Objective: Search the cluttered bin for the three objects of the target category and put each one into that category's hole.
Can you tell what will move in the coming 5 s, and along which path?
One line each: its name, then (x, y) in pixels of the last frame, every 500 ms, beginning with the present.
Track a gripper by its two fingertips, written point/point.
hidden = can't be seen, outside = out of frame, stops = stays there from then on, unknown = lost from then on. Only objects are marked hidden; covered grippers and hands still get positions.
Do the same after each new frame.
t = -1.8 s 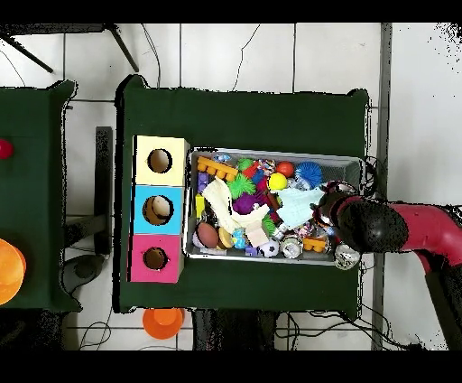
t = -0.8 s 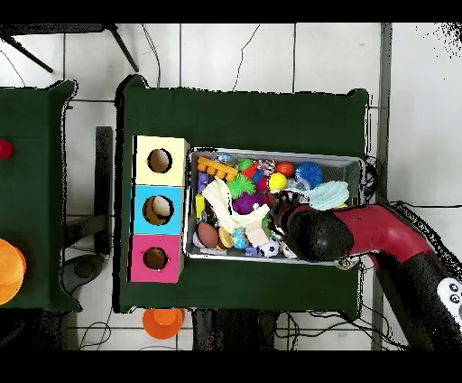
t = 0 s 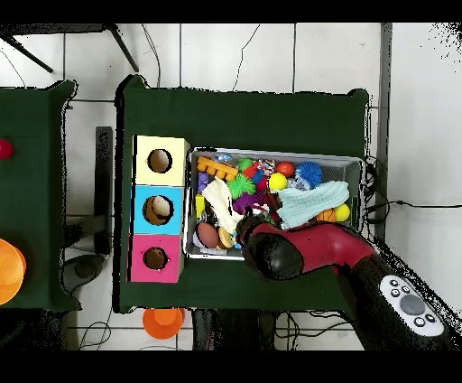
cream cloth: (230, 210) (230, 210) (230, 210) (230, 210) (230, 210) (229, 210) (227, 209) (228, 210) (238, 218) (261, 229) (275, 233)
green spiky ball: (266, 225) (266, 225) (266, 225) (267, 226) (267, 226) (266, 226) (266, 225) (267, 225) (268, 225) hidden (258, 231)
purple spiky ball: (248, 205) (248, 205) (248, 205) (248, 205) (248, 205) (248, 205) (247, 205) (248, 206) (254, 207) (272, 213) (279, 217)
robot gripper: (251, 214)/(241, 224) (249, 222)/(237, 230) (250, 226)/(239, 231) (251, 222)/(242, 225) (251, 221)/(244, 222) (248, 225)/(242, 225) (245, 225)/(239, 226) (245, 225)/(239, 227) (260, 229)/(256, 232) (288, 237)/(285, 242) (303, 241)/(300, 246)

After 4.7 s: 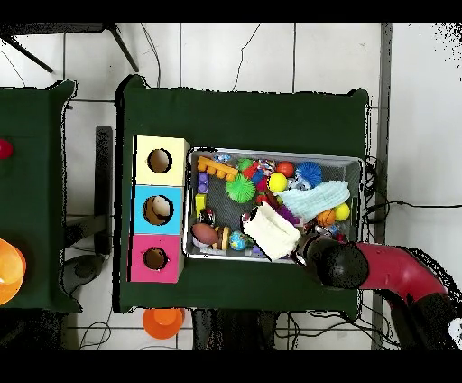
cream cloth: (271, 231) (277, 235) (281, 236) (282, 236) (277, 234) (273, 231) (272, 228) (269, 224) (252, 212) (228, 211) (220, 215)
purple spiky ball: (283, 217) (277, 217) (278, 218) (278, 218) (277, 217) (275, 215) (274, 214) (272, 212) (262, 205) (248, 207) (247, 209)
robot gripper: (300, 241)/(297, 246) (305, 241)/(302, 246) (310, 241)/(307, 246) (312, 241)/(309, 246) (305, 240)/(302, 245) (300, 236)/(297, 241) (297, 230)/(294, 235) (294, 224)/(290, 229) (271, 210)/(266, 215) (241, 216)/(235, 221) (230, 227)/(225, 231)

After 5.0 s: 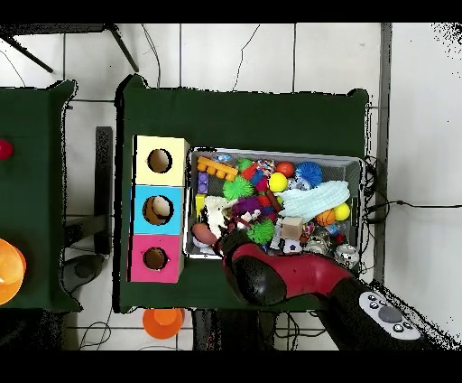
robot gripper: (230, 228)/(224, 232) (227, 234)/(219, 238) (239, 242)/(227, 247) (254, 245)/(240, 251) (266, 244)/(251, 249) (272, 243)/(257, 248) (275, 239)/(261, 244) (276, 237)/(261, 243) (278, 237)/(264, 243) (280, 238)/(266, 245) (278, 238)/(264, 248)

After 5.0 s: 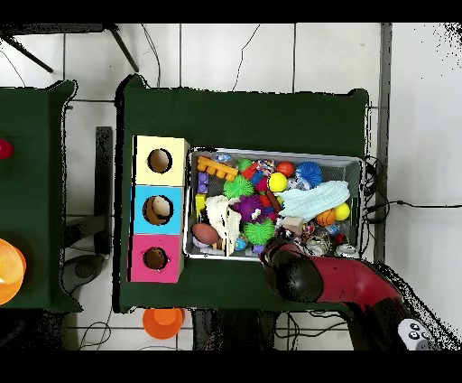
cream cloth: (224, 220) (224, 220) (224, 220) (224, 220) (224, 220) (223, 219) (222, 218) (220, 214) (224, 212) (227, 212) (229, 210)
brown toy football: (205, 233) (205, 233) (205, 233) (205, 233) (205, 233) (205, 233) (204, 233) (202, 232) (210, 231) (215, 231) (215, 230)
small globe ball: (239, 241) (239, 241) (239, 241) (239, 241) (239, 241) (239, 241) (239, 241) (239, 241) (244, 241) (249, 242) (251, 243)
robot gripper: (278, 238)/(264, 248) (275, 238)/(262, 249) (263, 245)/(250, 258) (251, 252)/(237, 266) (241, 244)/(227, 257) (235, 237)/(220, 250) (226, 233)/(212, 246) (217, 228)/(204, 242) (226, 227)/(217, 236) (233, 227)/(227, 231) (236, 224)/(231, 226)

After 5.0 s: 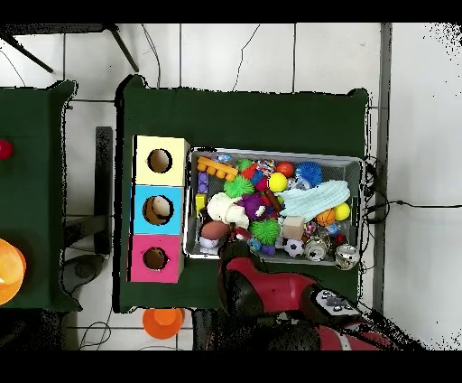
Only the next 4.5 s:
cream cloth: (228, 210) (234, 210) (242, 214) (248, 215) (255, 214) (269, 218) (284, 218) (291, 215) stops
purple spiky ball: (252, 206) (256, 202) (257, 202) (258, 201) (258, 199) (255, 201) (254, 202) stops
robot gripper: (235, 224)/(230, 226) (247, 221)/(242, 223) (262, 222)/(257, 223) (271, 220)/(266, 221) (281, 215)/(276, 216) (304, 208)/(299, 209) (321, 200)/(316, 200) (327, 193)/(322, 193) (327, 190)/(322, 190) (318, 198)/(312, 198)

